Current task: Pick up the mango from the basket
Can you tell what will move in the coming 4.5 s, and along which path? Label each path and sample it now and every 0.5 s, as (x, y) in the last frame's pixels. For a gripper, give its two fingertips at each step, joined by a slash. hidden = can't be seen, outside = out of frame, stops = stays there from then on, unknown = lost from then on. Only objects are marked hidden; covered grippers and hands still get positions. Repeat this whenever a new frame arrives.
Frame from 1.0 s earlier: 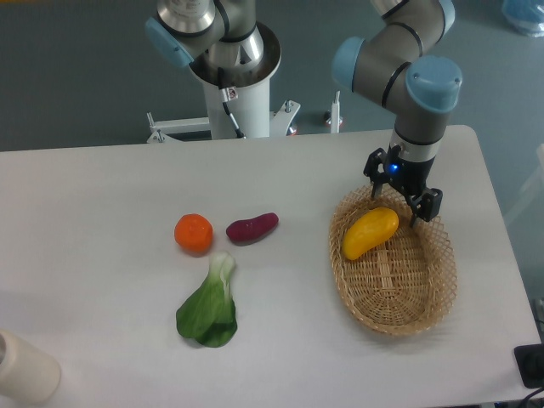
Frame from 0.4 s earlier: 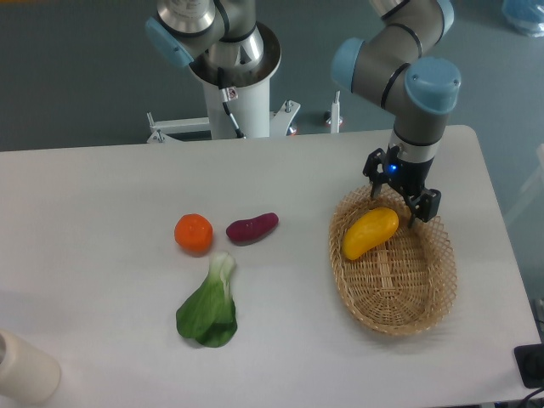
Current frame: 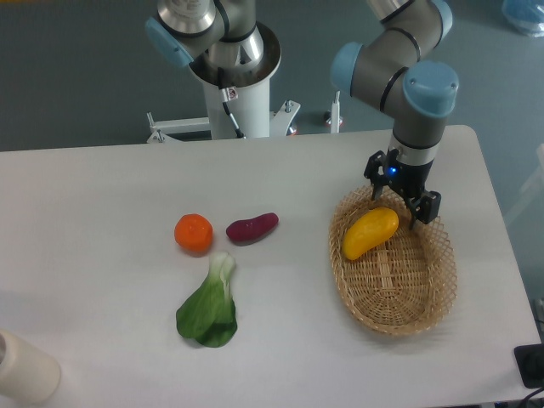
yellow mango: (371, 233) (371, 233) (371, 233) (369, 233) (372, 235) (373, 243) (346, 252) (311, 261) (302, 263) (301, 263)
gripper: (412, 225)/(378, 198) (401, 228)/(364, 204) (391, 230)/(356, 205) (388, 237)/(355, 214) (388, 236)/(369, 223) (404, 239)/(381, 229) (339, 257)/(313, 247) (322, 260)/(295, 251) stops

